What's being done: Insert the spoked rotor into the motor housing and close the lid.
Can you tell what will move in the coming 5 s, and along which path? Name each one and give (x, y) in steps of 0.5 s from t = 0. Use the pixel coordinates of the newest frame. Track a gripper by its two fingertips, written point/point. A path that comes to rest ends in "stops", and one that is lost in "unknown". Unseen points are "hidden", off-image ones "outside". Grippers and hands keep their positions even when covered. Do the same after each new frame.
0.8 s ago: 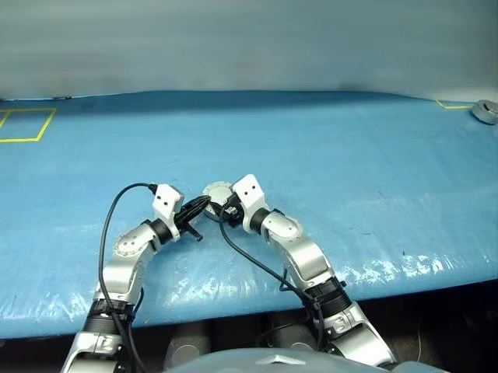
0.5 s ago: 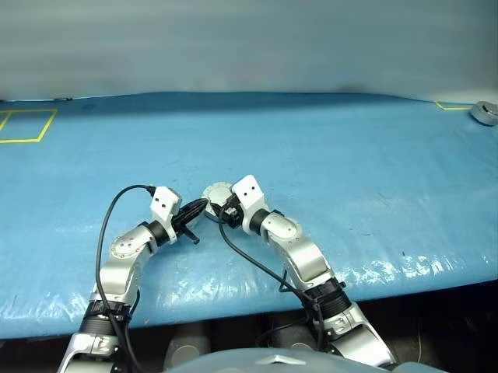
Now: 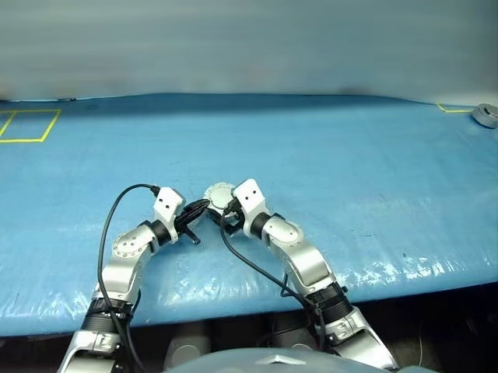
round silver motor housing with lid: (223, 202) (224, 202) (223, 203) (222, 203) (222, 203) (219, 200) (223, 202) (247, 197) (233, 169) (224, 173) (223, 177)
left gripper: (208, 200)/(210, 202) (209, 198)/(211, 200) (207, 198)/(209, 200) (206, 197)/(209, 200) (206, 197)/(209, 199) (203, 199)/(205, 200) (195, 194)/(197, 196) (196, 193)/(198, 193) (195, 195)/(201, 197) (203, 189)/(209, 181) (215, 193)/(217, 172)
right gripper: (206, 209)/(233, 190) (214, 196)/(240, 177) (227, 204)/(238, 199) (226, 207)/(231, 214) (225, 208)/(230, 216) (227, 207)/(232, 216) (232, 209)/(236, 217) (258, 203)/(260, 212) (247, 180)/(249, 191) (238, 182)/(240, 193) (238, 185)/(241, 196)

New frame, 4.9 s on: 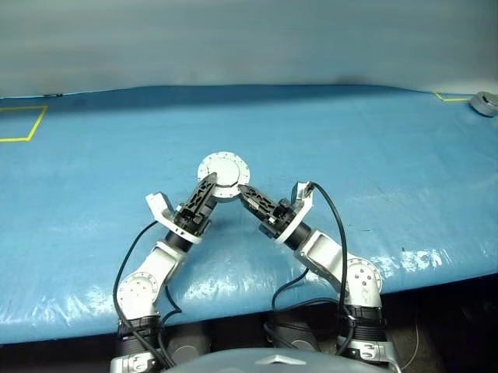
round silver motor housing with lid: (223, 176) (224, 178) (223, 180) (207, 179) (191, 179) (181, 178) (187, 183) (173, 186) (180, 185) stops
left gripper: (214, 194)/(216, 173) (221, 190)/(225, 171) (226, 187)/(232, 170) (211, 186)/(215, 169) (197, 185)/(199, 168) (188, 183)/(189, 167) (192, 187)/(195, 171) (119, 187)/(120, 176) (161, 155)/(187, 157) (197, 189)/(225, 198) (189, 188)/(217, 198)
right gripper: (238, 185)/(240, 196) (238, 186)/(241, 197) (237, 188)/(240, 197) (235, 189)/(238, 197) (233, 189)/(237, 196) (233, 190)/(236, 197) (233, 192)/(235, 197) (232, 193)/(235, 198) (243, 183)/(260, 183) (265, 211)/(286, 203) (273, 204)/(295, 199)

